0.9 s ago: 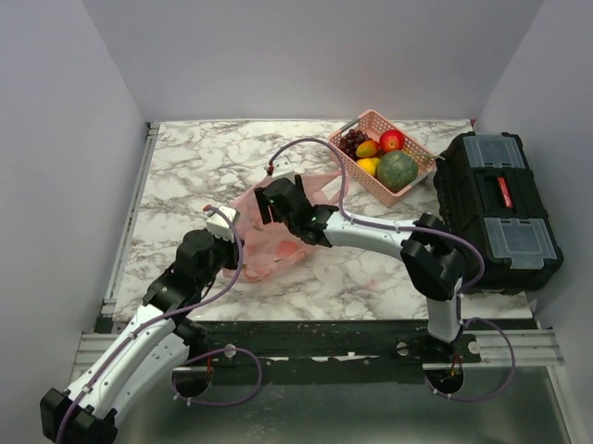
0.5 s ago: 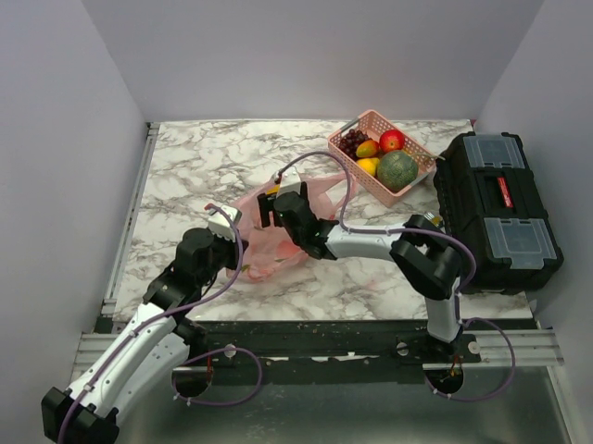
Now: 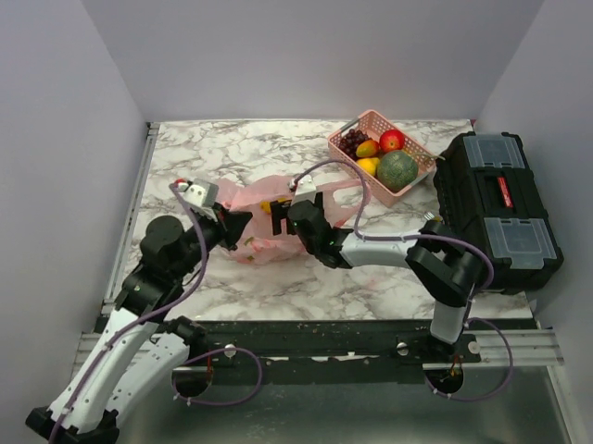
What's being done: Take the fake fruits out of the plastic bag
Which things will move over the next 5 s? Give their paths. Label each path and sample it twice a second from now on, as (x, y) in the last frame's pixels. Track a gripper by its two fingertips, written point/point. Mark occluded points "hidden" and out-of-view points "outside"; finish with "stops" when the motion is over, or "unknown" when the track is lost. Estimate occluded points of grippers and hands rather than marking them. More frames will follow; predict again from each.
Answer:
pink plastic bag: (276, 217) (273, 242) (263, 242) (252, 242) (239, 241) (238, 242) (237, 243) (244, 241) (248, 239) (247, 240) (255, 241)
yellow fake lemon: (272, 205) hidden hidden hidden hidden hidden hidden hidden hidden hidden (277, 229)
robot's left gripper: (251, 213)/(251, 213) (249, 237)/(249, 237) (231, 258)/(231, 258) (226, 257)/(226, 257) (203, 245)/(224, 240) (186, 210)/(218, 207) (190, 184)/(214, 176) (223, 198)/(235, 191) (238, 208)/(249, 200) (242, 206)/(252, 198) (244, 203)/(255, 195)
robot's right gripper: (274, 213)/(303, 206) (266, 219)/(295, 209) (258, 231)/(284, 219) (256, 245)/(279, 232) (242, 236)/(265, 223) (240, 236)/(264, 224) (239, 234)/(264, 223) (240, 226)/(265, 218) (235, 222)/(260, 214) (236, 224)/(261, 216) (250, 225)/(270, 217)

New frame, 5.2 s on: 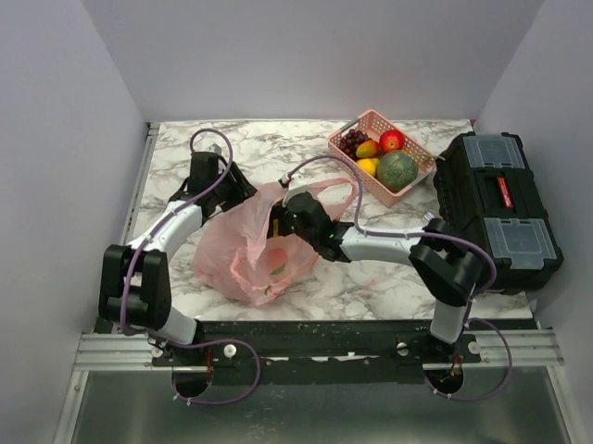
pink plastic bag: (259, 241) (269, 250) (275, 253) (269, 213) (245, 177) (260, 172) (270, 169) stops
yellow fake lemon: (277, 229) (295, 245) (297, 257) hidden (289, 216) (307, 210) (335, 195) (372, 167) (367, 129) (366, 131) (370, 128)
robot's left gripper: (243, 198)/(256, 190) (220, 175)/(242, 170) (229, 137)/(257, 140) (221, 157)/(250, 167) (227, 156)/(256, 166) (235, 159)/(264, 170) (238, 160)/(266, 171) (231, 158)/(268, 172) stops
robot's right gripper: (259, 221)/(281, 213) (277, 237)/(298, 227) (280, 254)/(301, 243) (242, 178)/(265, 172) (275, 216)/(297, 209) (292, 187)/(318, 183) (325, 195)/(352, 192) (369, 157)/(394, 162) (364, 116)/(386, 122) (359, 122)/(385, 128) (364, 139)/(392, 146)

